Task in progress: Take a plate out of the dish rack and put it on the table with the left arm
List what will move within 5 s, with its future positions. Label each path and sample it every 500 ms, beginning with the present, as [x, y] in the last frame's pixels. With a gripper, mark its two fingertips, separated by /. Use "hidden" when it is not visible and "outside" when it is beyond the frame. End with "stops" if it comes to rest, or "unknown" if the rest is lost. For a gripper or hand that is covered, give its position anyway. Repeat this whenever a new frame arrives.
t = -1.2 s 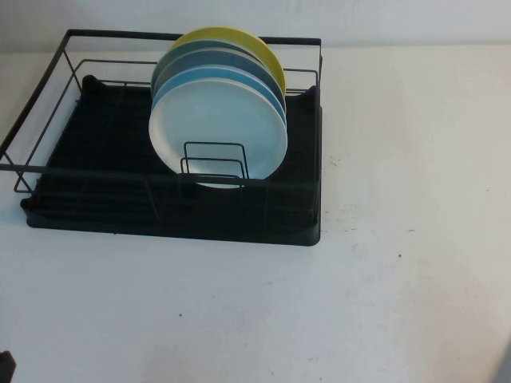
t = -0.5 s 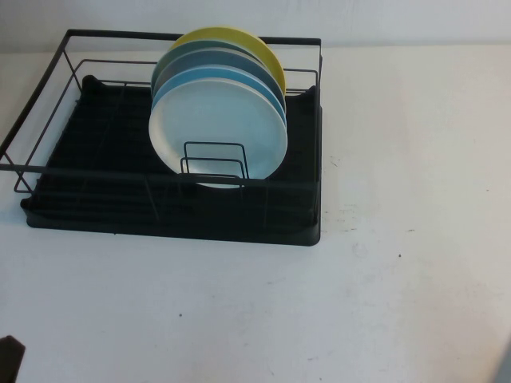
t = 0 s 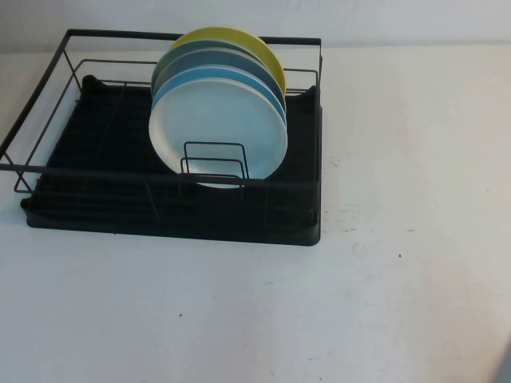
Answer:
white plate: [218, 133] [218, 133] [218, 133] [218, 133] [218, 133] [218, 133] [217, 135] [209, 101] [194, 36] [247, 146] [243, 259]
black wire dish rack: [170, 137] [170, 137] [170, 137] [170, 137] [170, 137] [170, 137] [170, 137] [173, 136] [178, 133] stops
light blue plate: [219, 120] [219, 120] [219, 120] [219, 120] [219, 120] [219, 120] [219, 120] [221, 117] [226, 113] stops
grey plate: [219, 103] [219, 103] [219, 103] [219, 103] [219, 103] [219, 103] [219, 103] [221, 101] [225, 97] stops
robot's left gripper: outside outside [46, 28]/[46, 28] [170, 90]/[171, 91] [215, 63]/[227, 93] [219, 72]/[228, 96] [218, 92]/[221, 102] [207, 60]/[209, 67] outside [178, 87]/[185, 90] [214, 275]/[218, 274]

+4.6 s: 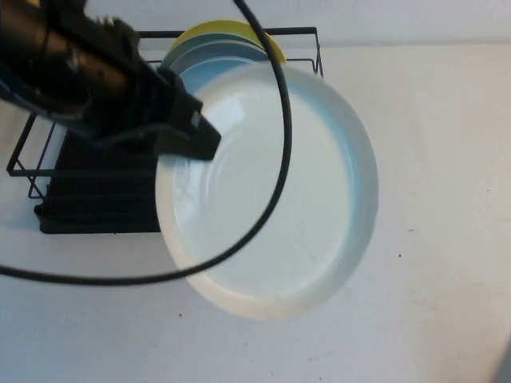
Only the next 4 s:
white plate: [267, 191] [236, 275] [218, 323] [214, 338] [217, 341] [220, 340] [224, 338] stops
robot's left gripper: [202, 137]/[209, 139] [197, 291]/[202, 290] [153, 324]/[157, 321] [165, 344]/[174, 339] [160, 314]/[178, 303] [108, 266]/[115, 266] outside [4, 317]/[5, 317] outside

